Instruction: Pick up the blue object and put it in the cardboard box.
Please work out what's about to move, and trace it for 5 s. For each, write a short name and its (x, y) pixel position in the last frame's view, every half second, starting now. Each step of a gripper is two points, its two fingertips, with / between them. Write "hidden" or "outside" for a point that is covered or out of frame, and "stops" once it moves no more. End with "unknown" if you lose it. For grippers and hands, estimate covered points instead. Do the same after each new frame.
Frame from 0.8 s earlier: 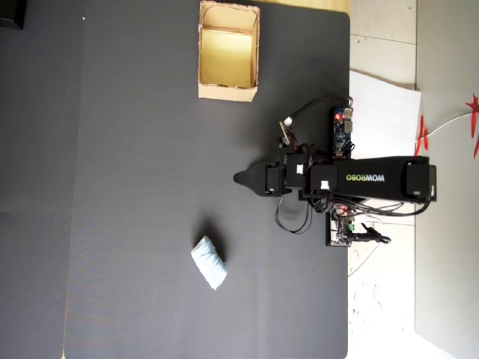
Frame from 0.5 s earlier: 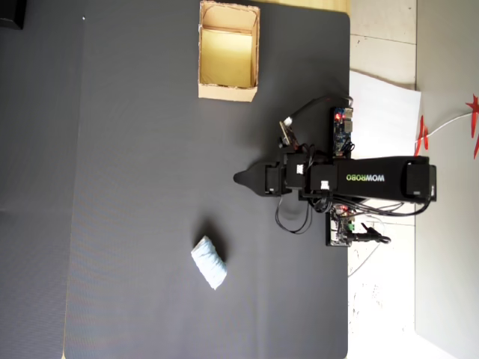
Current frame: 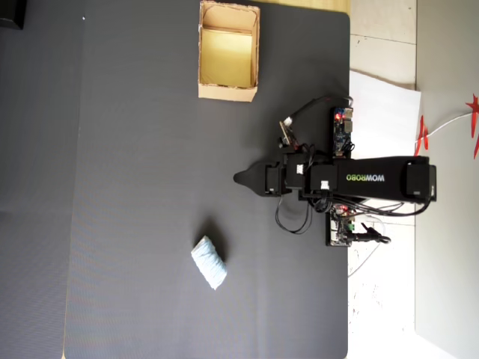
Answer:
black robot gripper: (234, 178)/(239, 178) (234, 178)/(239, 178) (234, 178)/(239, 178) (234, 178)/(239, 178) (234, 178)/(239, 178) (235, 191)/(239, 191) (238, 213)/(245, 206) (244, 238)/(253, 221) (239, 252)/(250, 232) (220, 267)/(236, 246) (204, 279)/(224, 258)

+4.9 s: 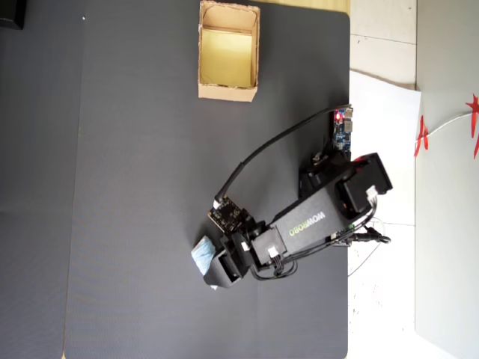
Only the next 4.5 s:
light blue spool of twine: (210, 263) (208, 261) (206, 260) (207, 206) (216, 134) (219, 100) (222, 65) (224, 45) stops
black robot gripper: (204, 280)/(225, 258) (202, 276)/(219, 258) (201, 273)/(214, 257) (201, 214)/(211, 207) (209, 135)/(218, 137) (214, 102)/(221, 113) (219, 68)/(225, 89) (223, 68)/(229, 90) (228, 119)/(233, 131) (233, 171)/(237, 171)

